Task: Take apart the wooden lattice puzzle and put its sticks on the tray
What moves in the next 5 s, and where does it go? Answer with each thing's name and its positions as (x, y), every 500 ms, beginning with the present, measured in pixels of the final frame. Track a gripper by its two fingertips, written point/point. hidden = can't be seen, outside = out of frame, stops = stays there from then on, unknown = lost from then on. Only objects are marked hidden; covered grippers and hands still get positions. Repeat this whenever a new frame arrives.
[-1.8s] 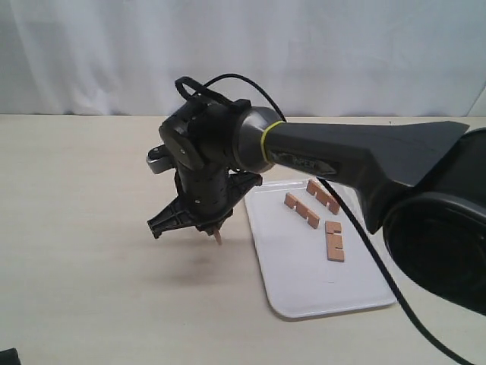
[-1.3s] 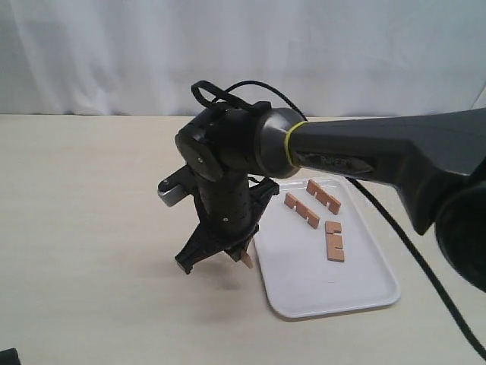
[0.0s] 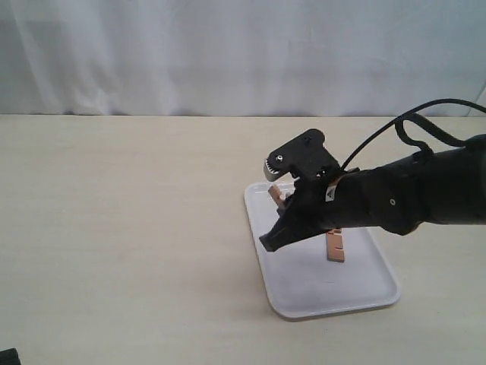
notched wooden stick: (287, 208) (287, 220) (288, 233) (292, 237) stops
robot's right gripper: (282, 216)/(286, 214) (298, 215)/(301, 214) (285, 239)/(288, 237) (288, 245)/(291, 243) (293, 243)/(296, 240) (284, 251)/(307, 233) (278, 229)/(304, 211) (289, 177)/(291, 176) (321, 151)/(324, 150) (323, 149)/(326, 147) (335, 139)/(339, 138)

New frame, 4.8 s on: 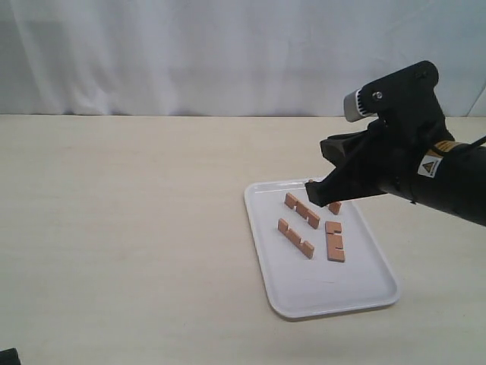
robot's right gripper: (323, 148)/(327, 147) (386, 137)/(390, 136) outside outside outside outside outside stops

